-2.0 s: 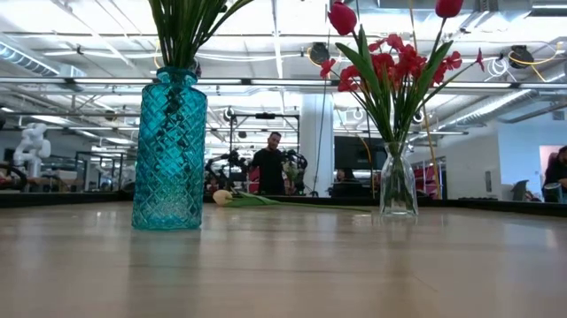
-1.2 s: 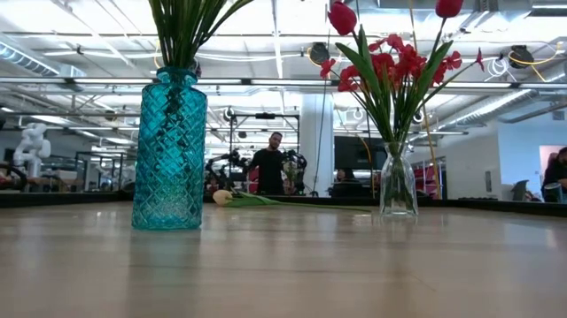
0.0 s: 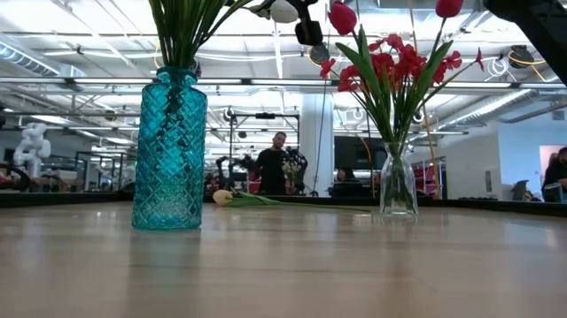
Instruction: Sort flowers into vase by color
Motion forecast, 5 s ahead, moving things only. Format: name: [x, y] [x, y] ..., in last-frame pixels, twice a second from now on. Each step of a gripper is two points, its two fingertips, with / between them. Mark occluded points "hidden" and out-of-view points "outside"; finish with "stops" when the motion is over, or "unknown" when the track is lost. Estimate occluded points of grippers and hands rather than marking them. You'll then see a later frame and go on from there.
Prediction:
white tulip: [252, 8] [256, 6] [258, 5] hidden hidden [143, 22] [157, 22] hidden hidden hidden hidden
robot's left gripper: outside/[235, 4] [251, 5]/[245, 18] [248, 11]/[247, 12] [246, 12]/[246, 12] [198, 4]/[198, 5] outside outside outside outside outside outside
robot's right gripper: [258, 14]/[258, 14] [257, 7]/[257, 7] [257, 7]/[257, 7] outside/[257, 12] outside/[309, 1] outside outside [537, 76]/[537, 91] [544, 77]/[544, 94] [519, 65]/[525, 84] [518, 98]/[523, 115]

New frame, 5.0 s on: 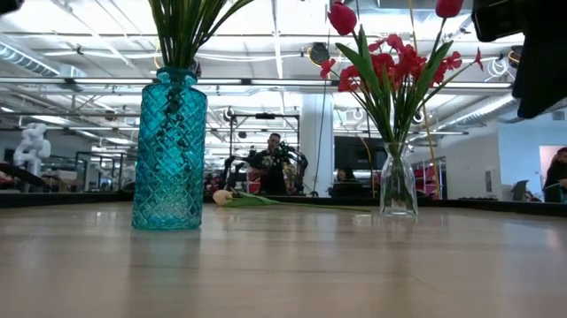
teal glass vase: [170, 152] [170, 152] [173, 152] [174, 152] [170, 152] [169, 151] [165, 149] [161, 149] stops
white tulip: hidden [175, 18] [179, 22] [182, 26] [179, 28] [177, 28] [173, 26] [169, 26] [164, 26] [159, 26] [149, 27]
robot's right gripper: [518, 98]/[523, 115] [514, 117]/[515, 133] [513, 111]/[511, 128] [512, 112]/[510, 128] [509, 107]/[508, 124] [506, 102]/[506, 121] [502, 96]/[502, 116] [492, 90]/[493, 111] [487, 81]/[491, 105] [486, 81]/[491, 105] [456, 77]/[464, 99]

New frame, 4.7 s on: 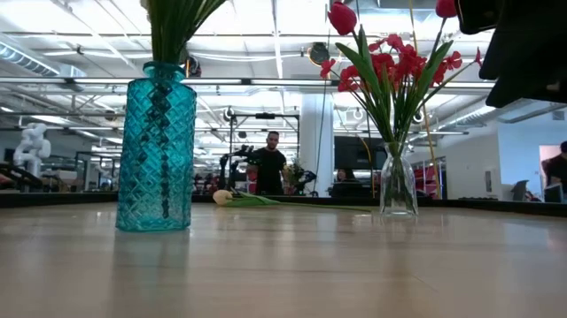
teal glass vase: [158, 150] [157, 150] [157, 150] [167, 150] [191, 149] [202, 149] stops
white tulip: [157, 26] [144, 28] [140, 28] [150, 28] [176, 27] [187, 26] stops
white flower bunch with green stems: [169, 60] [169, 58] [169, 57] [178, 57] [201, 57] [210, 57] stops
robot's left gripper: outside outside outside outside outside outside outside outside [104, 61]/[93, 46] [128, 129]/[128, 124] [171, 159]/[180, 153]
robot's right gripper: [484, 81]/[490, 105] [453, 74]/[461, 96] [452, 72]/[460, 95] [450, 73]/[458, 95] [435, 76]/[444, 97] [433, 77]/[441, 98] [433, 77]/[440, 98] [434, 78]/[442, 98] [471, 130]/[480, 140] [496, 179]/[500, 183] [508, 209]/[511, 212]

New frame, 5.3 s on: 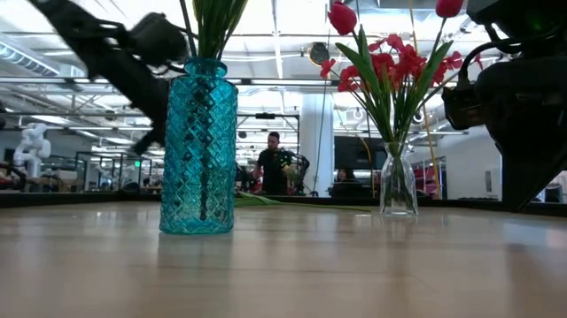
robot's left gripper: [206, 155]/[216, 147] [256, 162]/[266, 154] [265, 162]/[276, 153] [267, 160]/[278, 150] [270, 160]/[284, 146] [281, 188]/[296, 177] [282, 207]/[294, 197] [279, 209]/[291, 200] [272, 212]/[284, 206] [268, 211]/[273, 209] [271, 211]/[272, 211]
robot's right gripper: [508, 211]/[510, 213] [498, 209]/[501, 211] [497, 208]/[500, 210] [496, 207]/[499, 209] [494, 206]/[496, 208] [494, 206]/[494, 208] [495, 206]/[495, 208] [497, 207]/[496, 208] [497, 207]/[496, 208] [497, 207]/[495, 208] [491, 204]/[489, 206]

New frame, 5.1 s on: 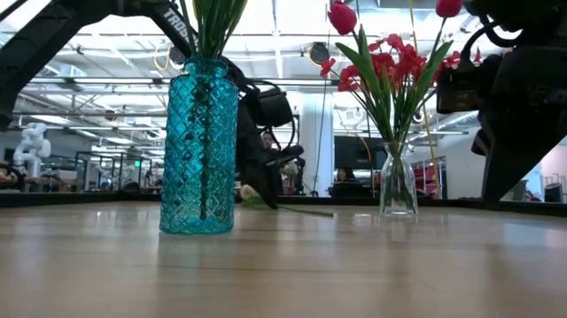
teal glass vase: [200, 149] [200, 149] [200, 149] [200, 149] [200, 149] [200, 149] [200, 149] [200, 149] [217, 150] [278, 152] [261, 150]
peach tulip: [276, 203] [273, 166] [237, 119] [201, 73] [162, 36] [132, 33] [147, 26] [177, 25] [194, 23] [236, 28] [231, 28]
white tulip: [188, 27] [188, 27] [188, 27] [188, 27] [188, 27] [188, 27] [188, 27] [188, 27] [207, 28] [265, 28] [250, 28]
white flower bunch with green stems: [209, 57] [209, 57] [209, 57] [209, 57] [209, 57] [209, 57] [209, 57] [209, 57] [225, 58] [283, 61] [265, 59]
robot's left gripper: [273, 209]/[274, 208] [261, 183]/[263, 182] [245, 145]/[245, 145] [215, 97]/[215, 97] [168, 27]/[168, 25] [147, 0]/outside outside outside outside outside outside
robot's right gripper: [488, 202]/[487, 204] [483, 198]/[482, 201] [477, 196]/[478, 198] [470, 194]/[473, 197] [466, 193]/[468, 196] [466, 193]/[469, 196] [466, 193]/[469, 196] [465, 193]/[468, 196] [465, 193]/[468, 196] [454, 189]/[457, 192] [432, 170]/[435, 174]

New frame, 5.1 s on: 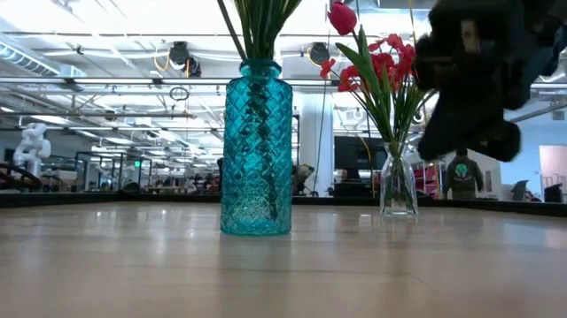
teal glass vase: [258, 150] [258, 150] [258, 150] [258, 150] [251, 150] [237, 149] [236, 150] [240, 150] [264, 150] [279, 152] [303, 153]
peach tulip: [230, 27] [230, 27] [229, 27] [229, 27] [228, 26] [222, 25] [220, 23] [220, 22] [241, 26] [257, 25] [285, 25]
white tulip: [247, 27] [247, 27] [247, 27] [247, 27] [243, 27] [233, 26] [231, 26] [235, 27] [252, 27] [267, 28] [292, 29]
white flower bunch with green stems: [261, 58] [261, 58] [261, 58] [261, 58] [256, 58] [245, 59] [244, 60] [248, 60] [268, 60] [282, 61] [304, 63]
robot's right gripper: [423, 157]/[425, 162] [440, 115]/[440, 115] [423, 167]/[418, 175] [311, 137]/[313, 156] [275, 149]/[281, 167] [246, 127]/[258, 148] stops

